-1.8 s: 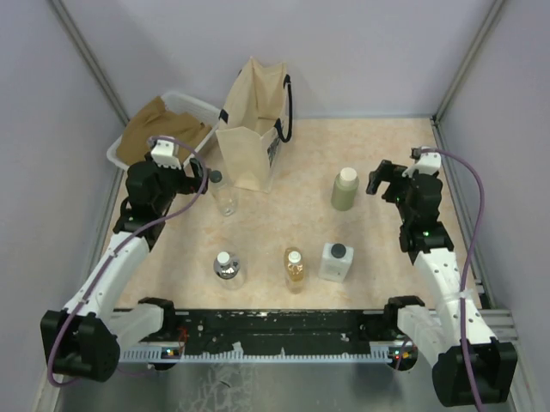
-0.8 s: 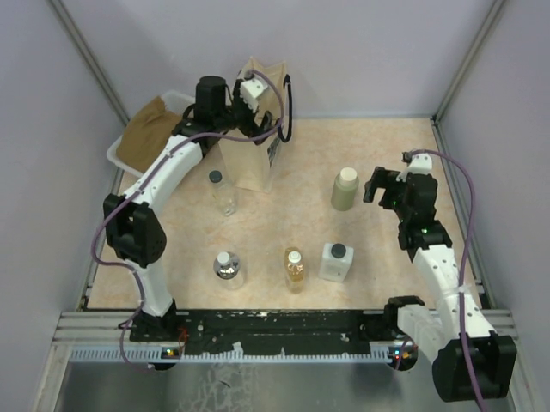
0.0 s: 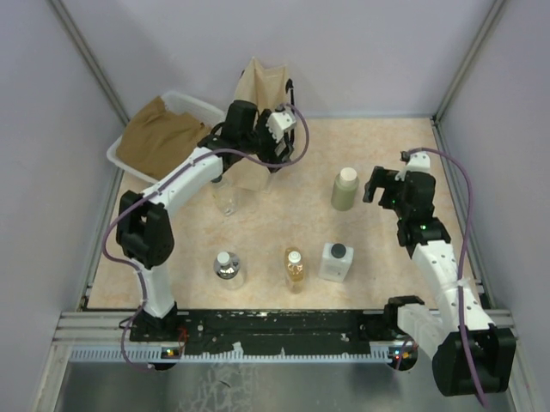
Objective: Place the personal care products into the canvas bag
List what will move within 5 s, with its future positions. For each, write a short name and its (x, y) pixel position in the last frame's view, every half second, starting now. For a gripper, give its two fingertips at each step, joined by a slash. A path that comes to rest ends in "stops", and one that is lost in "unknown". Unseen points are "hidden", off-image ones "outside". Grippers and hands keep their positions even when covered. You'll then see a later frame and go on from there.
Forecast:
canvas bag: (257, 127) (263, 135) (273, 145) (285, 156) (288, 161) (282, 162) (280, 163) stops
green bottle with cream cap: (345, 189) (345, 189) (345, 189) (345, 189) (345, 189) (345, 189) (345, 189) (345, 189) (347, 190) (354, 171) (327, 131)
robot's left gripper: (277, 140)/(291, 162) (277, 157)/(289, 179) (289, 169)/(298, 193) (298, 193)/(306, 220) (299, 195)/(308, 223) (278, 158)/(298, 185) (216, 113)/(245, 127) (233, 131)/(256, 144) (234, 136)/(257, 149) (236, 138)/(258, 150) (238, 142)/(259, 155)
robot's right gripper: (367, 184)/(399, 189) (368, 185)/(399, 189) (369, 185)/(400, 189) (369, 187)/(401, 192) (371, 185)/(402, 192) (359, 183)/(388, 188) (340, 170)/(370, 171) (335, 178)/(365, 178) (337, 184)/(357, 184) (344, 167)/(366, 165) (327, 106)/(352, 99)

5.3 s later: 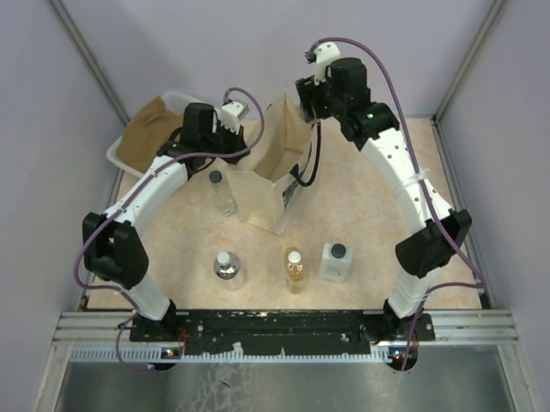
green bottle with cream cap: (310, 106) (292, 119) (288, 144) stops
robot's right gripper: (303, 104)/(326, 93) (276, 117)/(295, 106) (275, 145)/(292, 135) (278, 148)/(294, 138) (278, 144)/(301, 129) (273, 126)/(300, 109) (314, 165)/(349, 155) (318, 226)/(349, 213) (321, 246)/(350, 230) (321, 256)/(350, 238) (320, 263)/(349, 245)

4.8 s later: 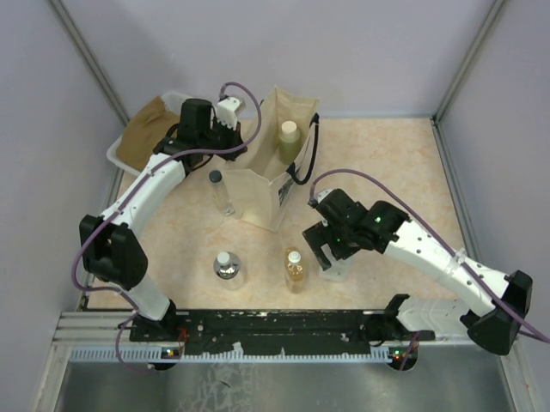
white bottle with dark cap: (336, 262) (336, 262) (336, 267) (337, 265) hidden hidden (279, 127) (272, 134) (274, 147) (272, 154) (272, 154)
robot's right gripper: (322, 262)/(350, 244) (320, 263)/(347, 246) (327, 263)/(342, 254) (332, 270)/(345, 262) (334, 213)/(350, 205) (296, 140)/(313, 130) (279, 131)/(292, 123) (268, 137)/(280, 130) (268, 148)/(280, 143) (257, 131)/(284, 120) (276, 137)/(308, 123)

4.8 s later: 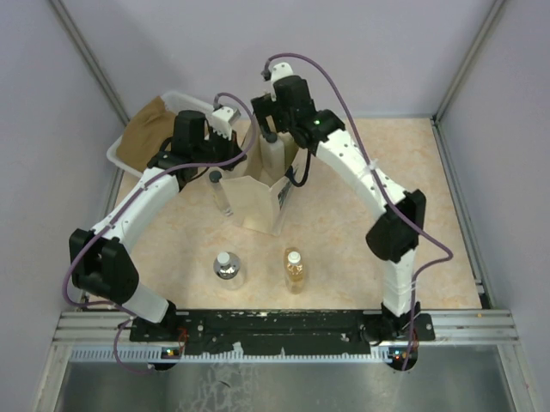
amber bottle with white cap: (294, 270) (294, 270) (294, 270) (294, 270) (297, 268) hidden (303, 158) (273, 141) (287, 162) (292, 159) (290, 158)
robot's right gripper: (265, 123)/(295, 111) (288, 182)/(322, 167) (280, 260)/(309, 242) (280, 276)/(303, 260) (286, 269)/(302, 259) (304, 227)/(323, 218) (300, 146)/(320, 138) (263, 124)/(279, 116) (275, 159)/(290, 153) (282, 154)/(297, 149) (282, 151)/(305, 141)

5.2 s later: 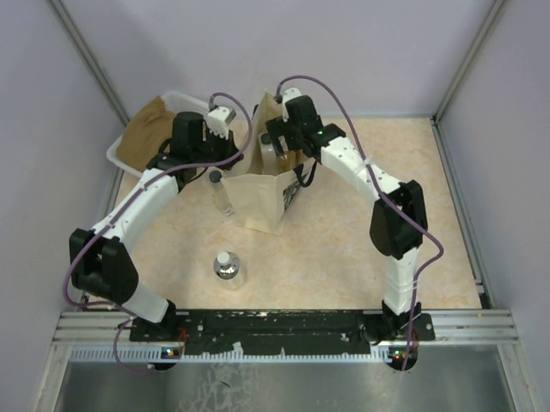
silver bottle with white cap: (228, 270) (228, 270) (228, 270) (228, 270) hidden hidden hidden hidden hidden (265, 253) hidden
robot's right gripper: (278, 146)/(305, 134) (282, 150)/(317, 134) (258, 261)/(278, 231) (234, 276)/(246, 244) (231, 282)/(238, 250) (234, 282)/(240, 250) (226, 280)/(232, 248) (218, 277)/(225, 246) (219, 274)/(225, 250) (266, 235)/(281, 213) (302, 166)/(328, 152)

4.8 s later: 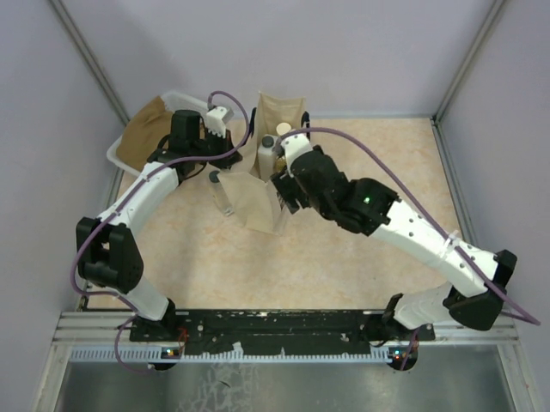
canvas bag: (266, 163) (266, 163) (266, 163) (265, 164) (264, 164) (263, 164) (263, 163) (265, 158) (266, 151) stops
silver bottle with white cap: hidden (303, 145) (274, 148) (267, 166) hidden hidden (257, 193) hidden hidden hidden hidden
robot's left gripper: (241, 157)/(241, 157) (241, 157)/(241, 157) (240, 157)/(240, 157) (240, 156)/(240, 156) (239, 155)/(239, 155) (238, 154)/(238, 154) (239, 154)/(239, 154) (245, 145)/(245, 145) (252, 137)/(252, 137) (249, 136)/(249, 136) (245, 135)/(245, 135)
robot's right gripper: (289, 190)/(312, 173) (292, 125)/(318, 110) (259, 131)/(280, 117) (257, 167)/(276, 155) (244, 173)/(261, 162) (236, 173)/(252, 162) (257, 168)/(284, 151) (253, 205)/(278, 181) (226, 239)/(245, 209) (208, 221)/(225, 192) (204, 194)/(221, 166)

